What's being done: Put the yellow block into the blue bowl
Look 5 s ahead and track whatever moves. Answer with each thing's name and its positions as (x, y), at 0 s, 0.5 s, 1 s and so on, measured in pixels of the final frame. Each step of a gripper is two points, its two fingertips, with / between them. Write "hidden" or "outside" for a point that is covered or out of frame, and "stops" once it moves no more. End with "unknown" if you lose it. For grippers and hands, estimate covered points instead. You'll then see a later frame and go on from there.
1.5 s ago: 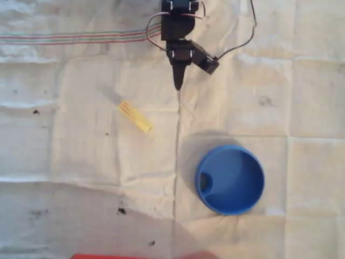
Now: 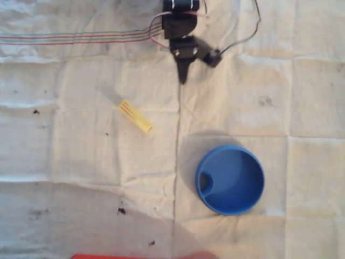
gripper: (181, 85)/(181, 85) (183, 87)/(183, 87) (150, 108)/(150, 108) (141, 102)/(141, 102) (135, 105)/(130, 112) (137, 106)/(126, 121) (136, 109)/(126, 124) (143, 112)/(134, 127) (145, 109)/(136, 124) (145, 109)/(143, 113) (166, 121)/(164, 125)

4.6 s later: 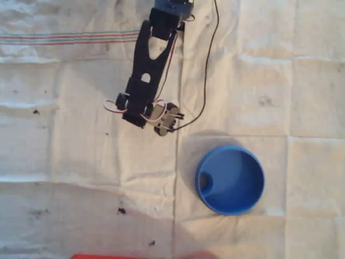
yellow block: hidden (193, 141) (212, 157) (234, 170) (239, 176) (238, 183) (236, 191) stops
gripper: (144, 111)/(142, 115) (174, 126)/(173, 131) (213, 150)/(213, 155) (237, 169)/(238, 173) (245, 176)/(250, 187) (232, 155)/(237, 168) (218, 126)/(218, 126) (210, 77)/(210, 77) (205, 64)/(205, 64) (201, 76)/(201, 76) (197, 81)/(197, 81)

